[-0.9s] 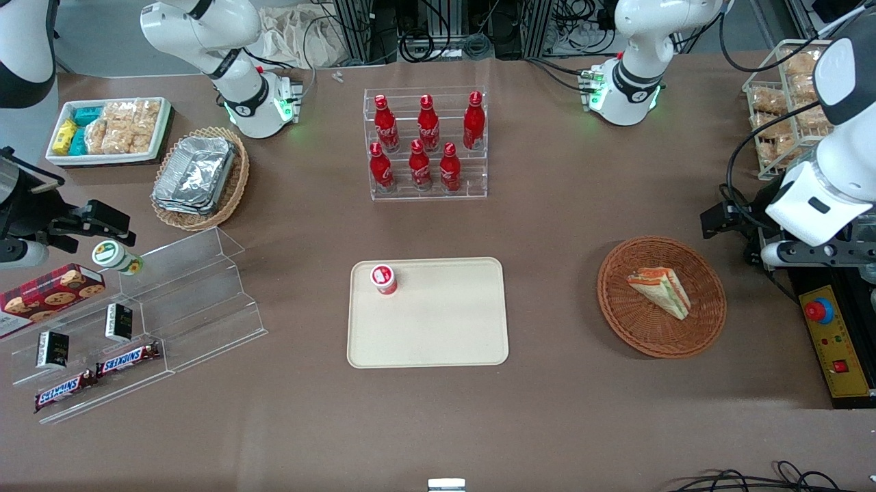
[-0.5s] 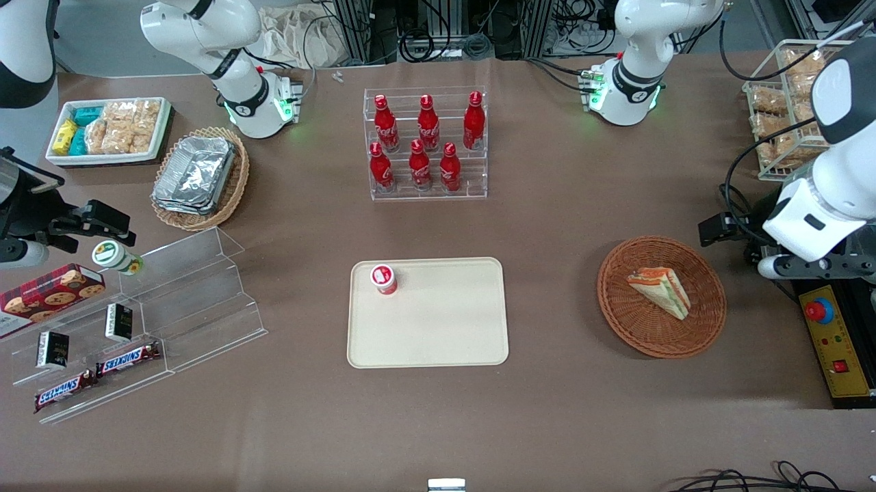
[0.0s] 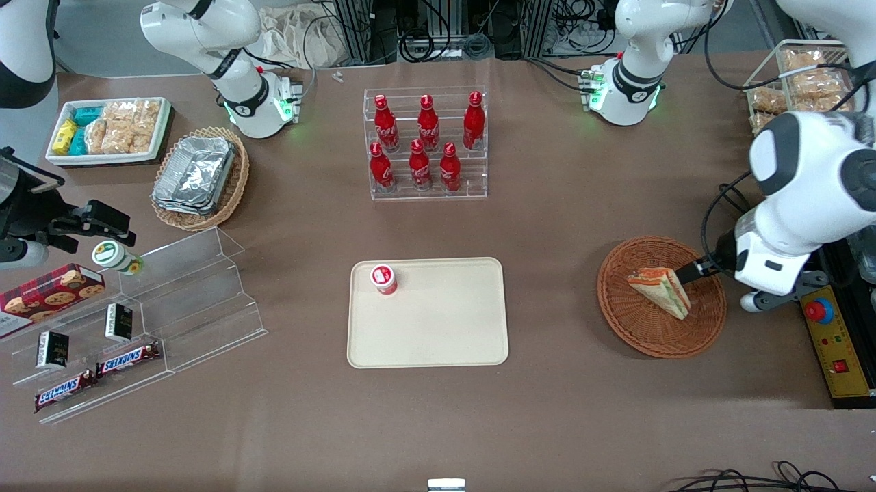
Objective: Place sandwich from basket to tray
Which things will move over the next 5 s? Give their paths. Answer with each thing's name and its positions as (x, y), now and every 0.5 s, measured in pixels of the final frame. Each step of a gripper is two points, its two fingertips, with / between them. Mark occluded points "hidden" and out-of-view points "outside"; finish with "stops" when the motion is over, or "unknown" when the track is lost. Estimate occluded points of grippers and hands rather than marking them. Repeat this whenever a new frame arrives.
triangular sandwich: (661, 290) (661, 290) (661, 290) (661, 290) (664, 292) (671, 297) (666, 283) (560, 273) (518, 284) (489, 294) hidden
gripper: (683, 280)/(723, 265) (663, 290)/(688, 264) (666, 295)/(688, 267) (660, 296)/(678, 267) (655, 294)/(666, 277) (667, 297)/(674, 288) (664, 278)/(671, 273) (551, 259)/(560, 257) (500, 276)/(508, 276) (482, 280)/(488, 281) (472, 293)/(500, 294)

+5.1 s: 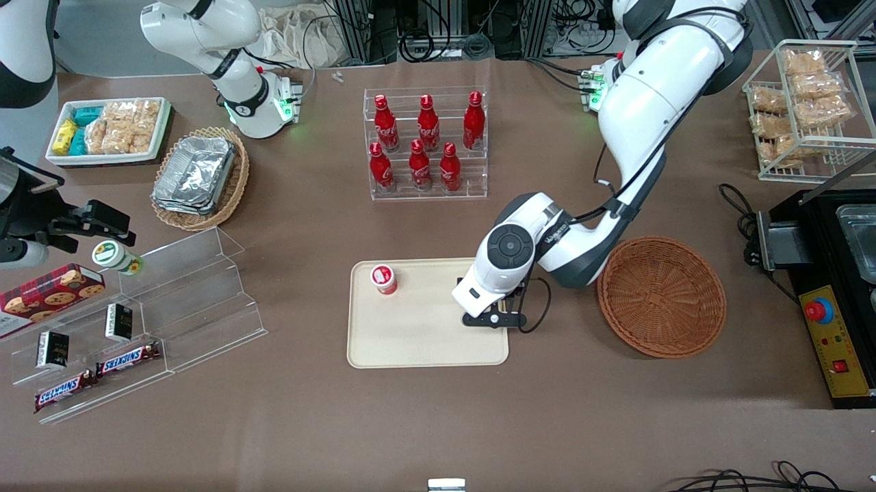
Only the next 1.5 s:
gripper: (471, 295)/(501, 296) (503, 302)/(547, 298) (584, 280)/(633, 266) (629, 272)/(678, 259)

